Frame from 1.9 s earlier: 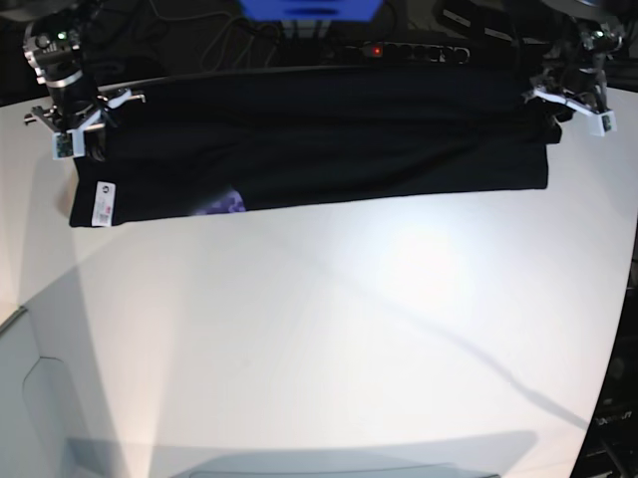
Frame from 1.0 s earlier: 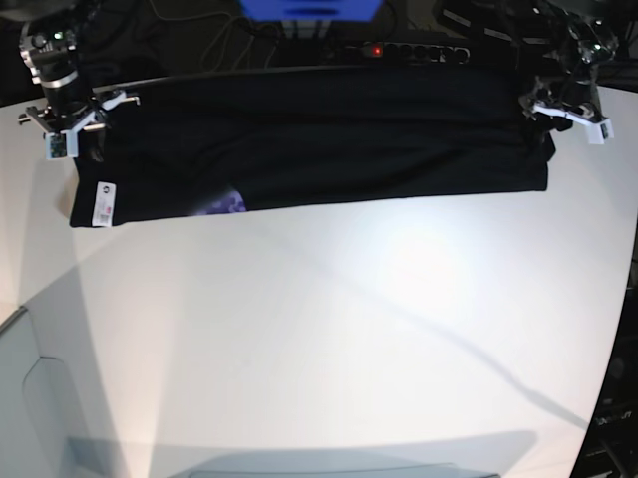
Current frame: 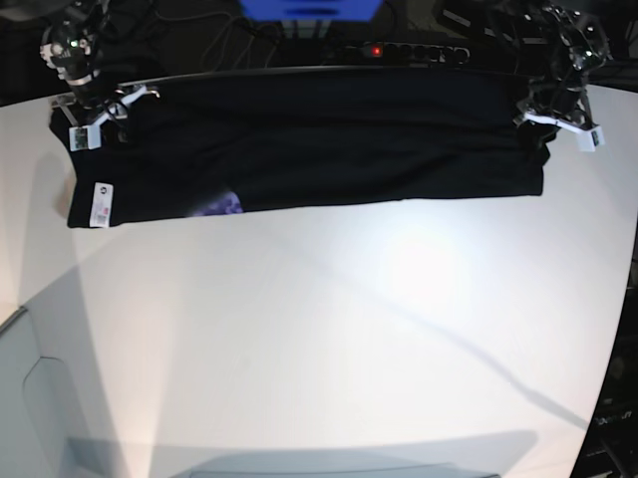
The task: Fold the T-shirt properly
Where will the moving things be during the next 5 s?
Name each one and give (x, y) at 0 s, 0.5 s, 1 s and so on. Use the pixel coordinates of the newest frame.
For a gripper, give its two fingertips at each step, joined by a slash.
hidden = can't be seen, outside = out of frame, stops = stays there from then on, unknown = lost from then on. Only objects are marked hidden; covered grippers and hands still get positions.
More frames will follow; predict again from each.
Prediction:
black printed T-shirt: (300, 145) (298, 152) (295, 159) (274, 162) (252, 164) (244, 165) (244, 165) (244, 165) (245, 165) stops
robot's left gripper: (536, 138)/(522, 145) (531, 143)/(528, 144) (542, 179)/(539, 180) (407, 185)/(403, 185) (300, 192)/(297, 191) (262, 191)/(259, 189) (253, 189)/(230, 179) (312, 211)/(281, 196) (278, 182)/(250, 163) (238, 169)/(215, 145) (373, 228)/(341, 217)
robot's right gripper: (131, 140)/(118, 141) (134, 149)/(121, 150) (146, 156)/(133, 157) (152, 157)/(139, 159) (153, 157)/(140, 159) (153, 157)/(140, 159) (153, 157)/(141, 159) (153, 157)/(141, 159) (154, 159)/(141, 161) (152, 165)/(139, 167) (140, 183)/(126, 186)

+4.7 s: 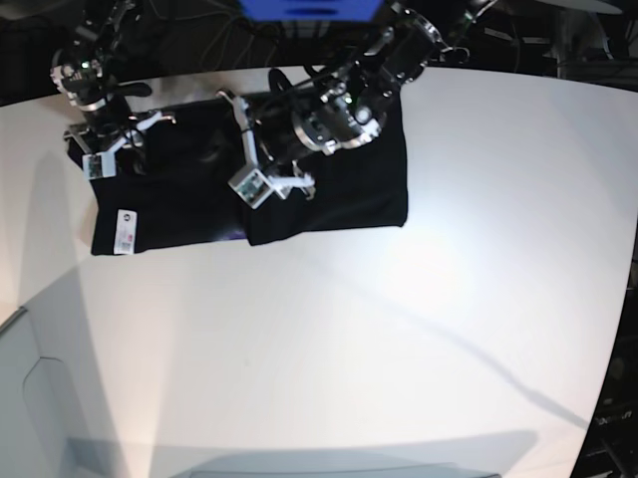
black printed T-shirt: (248, 167) (250, 167) (251, 166) (251, 166) (251, 166) (257, 162) (284, 165) (314, 171) (324, 172) (334, 173) (341, 174)
robot's left gripper: (233, 181)/(210, 155) (441, 226)/(409, 222) (496, 203)/(469, 204) (486, 186)/(460, 188) (485, 184)/(460, 186) (473, 179)/(448, 182) (438, 190)/(412, 189) (427, 203)/(403, 204) (428, 202)/(405, 203) (486, 193)/(460, 196) (542, 185)/(518, 192)
robot's right gripper: (148, 171)/(134, 173) (121, 193)/(99, 194) (110, 189)/(86, 185) (122, 197)/(99, 195) (115, 191)/(111, 191) (129, 195)/(125, 196) (208, 198)/(204, 199) (348, 189)/(345, 192) (404, 187)/(401, 190) (406, 186)/(404, 189) (417, 183)/(397, 212)

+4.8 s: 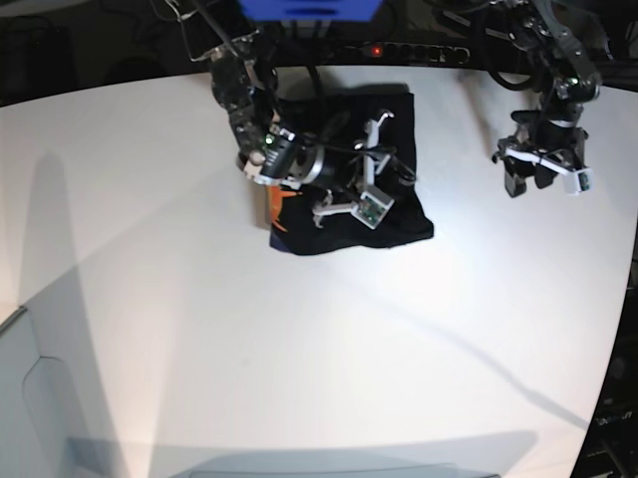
robot's left gripper: (536, 186)/(512, 193) (559, 179)/(535, 188) (565, 182)/(542, 190) (589, 172)/(566, 181) (578, 183)/(556, 192) (451, 220)/(428, 221) (418, 242)/(395, 246) (410, 242)/(387, 245) (410, 240)/(387, 243) stops
robot's right gripper: (409, 179)/(397, 198) (381, 154)/(360, 184) (349, 157)/(325, 184) (403, 84)/(391, 117) (332, 186)/(306, 213) (310, 201)/(308, 203) (308, 190)/(306, 192) (301, 171)/(299, 173) (311, 224)/(309, 226) (310, 217)/(309, 218) (286, 230)/(284, 231)

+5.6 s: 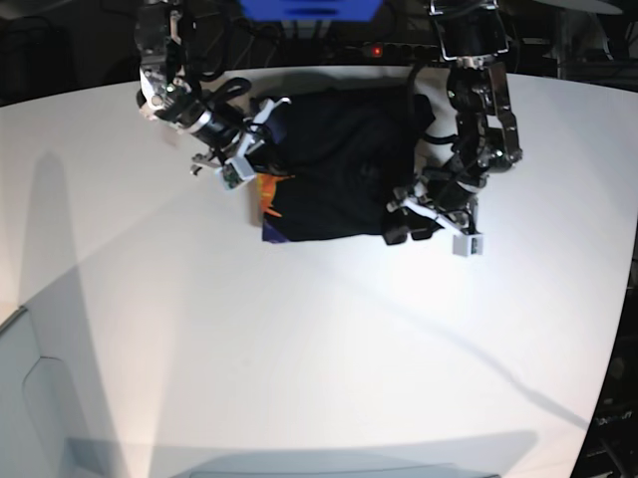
black printed T-shirt: (337, 165) (337, 165) (337, 165) (337, 165) (337, 165) (322, 168) (302, 172) (283, 176) (250, 190) (237, 196) (241, 196)
robot's left gripper: (415, 238)/(391, 240) (421, 255)/(397, 256) (430, 265)/(403, 264) (473, 200)/(439, 206) (422, 169)/(391, 174) (392, 157)/(386, 158) (387, 179)/(381, 177) (320, 218)/(315, 212) (261, 229)/(260, 221) (247, 229)/(247, 221) (253, 250)/(253, 228)
robot's right gripper: (285, 169)/(283, 170) (297, 173)/(295, 174) (300, 130)/(298, 131) (275, 170)/(273, 171) (276, 169)/(274, 171) (276, 168)/(274, 169) (210, 202)/(209, 203) (132, 213)/(131, 213) (104, 207)/(102, 207) (100, 201)/(99, 201) (101, 202)/(99, 202)

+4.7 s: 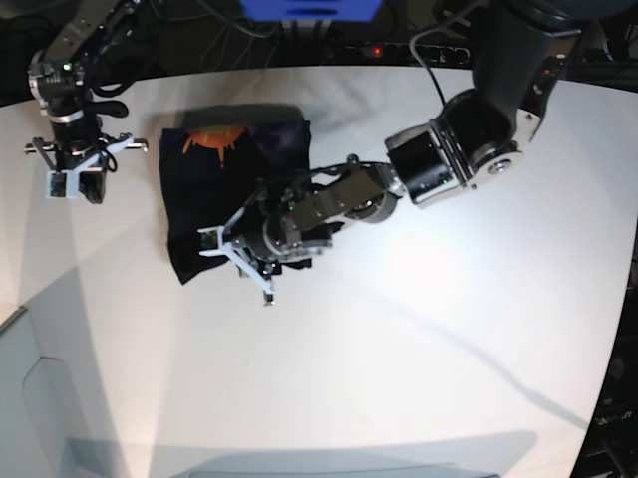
black printed T-shirt: (236, 197) (244, 196) (247, 195) (254, 196) (263, 198) stops
robot's left gripper: (249, 236)/(248, 219) (266, 268)/(263, 244) (318, 353)/(303, 330) (522, 242)/(500, 239) (555, 210)/(533, 209) (541, 155)/(519, 153) (540, 111)/(519, 112) (512, 40)/(512, 40) (457, 7)/(457, 7) outside (405, 14)/(405, 14)
robot's right gripper: (100, 201)/(99, 201) (103, 202)/(101, 202) (113, 195)/(112, 195) (182, 174)/(181, 174) (158, 190)/(156, 190) (250, 166)/(248, 167) (247, 158)/(245, 158) (239, 86)/(238, 86) (192, 35)/(190, 36) (202, 12)/(201, 12) outside

